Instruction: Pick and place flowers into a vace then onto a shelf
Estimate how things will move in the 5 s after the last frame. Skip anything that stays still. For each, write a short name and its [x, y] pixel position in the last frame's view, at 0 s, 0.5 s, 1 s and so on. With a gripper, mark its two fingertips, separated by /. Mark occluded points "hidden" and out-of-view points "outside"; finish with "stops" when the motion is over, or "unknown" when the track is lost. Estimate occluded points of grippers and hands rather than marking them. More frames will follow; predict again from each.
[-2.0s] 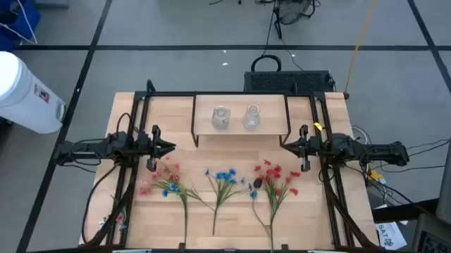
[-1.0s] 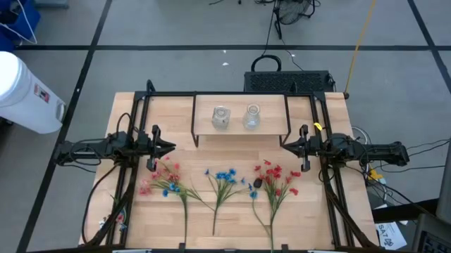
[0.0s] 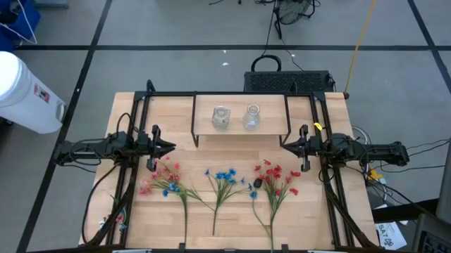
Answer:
robot's right gripper: [282, 148]/[282, 148] [282, 148]/[282, 148] [287, 142]/[287, 142] [281, 143]/[281, 143] [277, 142]/[277, 140] [282, 141]/[280, 131] [269, 158]/[268, 148] [262, 175]/[265, 167] [269, 207]/[275, 203] [270, 217]/[278, 214] [269, 215]/[277, 212]

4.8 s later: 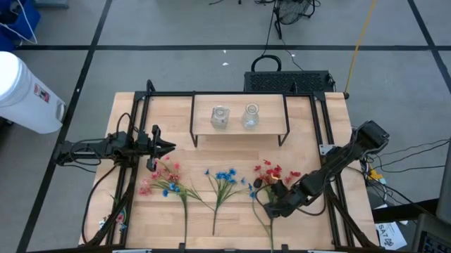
red flower bunch: [275, 190] [275, 190] [273, 190] [264, 190] [260, 184] [257, 176] [255, 168] [257, 154] [259, 139] [263, 124] [264, 111]
robot's right gripper: [269, 215]/[277, 212] [271, 213]/[278, 210] [275, 207]/[278, 206] [274, 203]/[274, 203] [271, 198]/[271, 198] [265, 201]/[265, 201] [261, 185]/[261, 185] [258, 158]/[258, 158] [255, 134]/[255, 134] [255, 115]/[255, 115] [258, 103]/[258, 103]

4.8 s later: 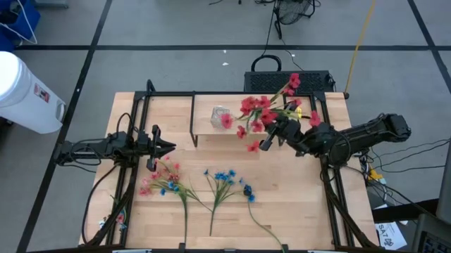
red flower bunch: [265, 115] [264, 103] [262, 91] [261, 86] [261, 90] [263, 95] [259, 102] [256, 102] [253, 107] stops
robot's right gripper: [257, 108]/[257, 108] [259, 95]/[259, 95] [255, 97]/[255, 97] [256, 95]/[257, 95] [256, 95]/[259, 93] [256, 97]/[262, 92] [256, 102]/[264, 96] [256, 110]/[264, 104] [257, 122]/[265, 115] [248, 163]/[251, 156] [251, 195]/[253, 190]

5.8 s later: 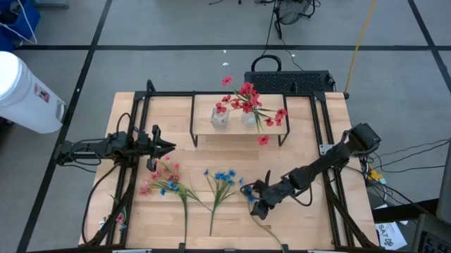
red flower bunch: [250, 108] [250, 108] [250, 108] [250, 108] [250, 108] [250, 108] [250, 108] [248, 104] [246, 101] [245, 99] [243, 97]
dark purple tulip: [257, 216] [257, 216] [255, 215] [249, 210] [245, 189] [241, 170] [232, 156] [224, 137] [222, 126] [221, 123] [220, 119]
robot's right gripper: [250, 214]/[254, 209] [247, 217]/[250, 213] [245, 215]/[247, 213] [242, 213]/[242, 213] [238, 196]/[238, 196] [233, 173]/[233, 173] [220, 158]/[220, 158] [214, 139]/[214, 139] [212, 127]/[212, 127] [209, 125]/[209, 125] [210, 120]/[210, 120]

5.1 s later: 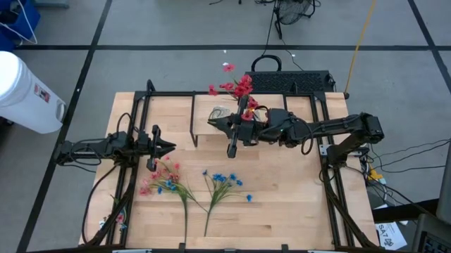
red flower bunch: [243, 97] [244, 98] [242, 96] [242, 93] [245, 90] [248, 90] [250, 90] [252, 91] [251, 92] [250, 95] [247, 100]
dark purple tulip: [220, 119] [219, 119] [217, 116] [217, 112] [219, 107] [222, 110] [223, 113] [224, 115] [224, 118] [222, 118] [216, 116]
robot's right gripper: [210, 120]/[210, 120] [210, 119]/[210, 119] [208, 116]/[208, 116] [208, 113]/[208, 113] [210, 105]/[211, 105] [211, 107]/[212, 103] [213, 110]/[215, 105] [212, 112]/[215, 107] [217, 116]/[220, 110] [219, 122]/[222, 116] [221, 130]/[223, 125]

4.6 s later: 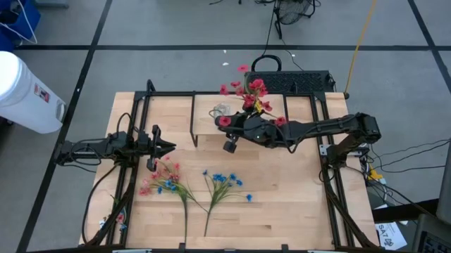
red flower bunch: [249, 96] [247, 101] [247, 101] [246, 101] [245, 103] stops
dark purple tulip: [221, 118] [215, 116] [234, 117] [237, 116] stops
robot's right gripper: [220, 122]/[223, 117] [222, 132]/[224, 127] [229, 137]/[230, 132] [234, 141]/[235, 136] [239, 145]/[239, 141] [242, 146]/[243, 142] [243, 154]/[244, 149] [244, 171]/[244, 166] [239, 192]/[239, 188] [236, 190]/[236, 187] [237, 185]/[238, 182]

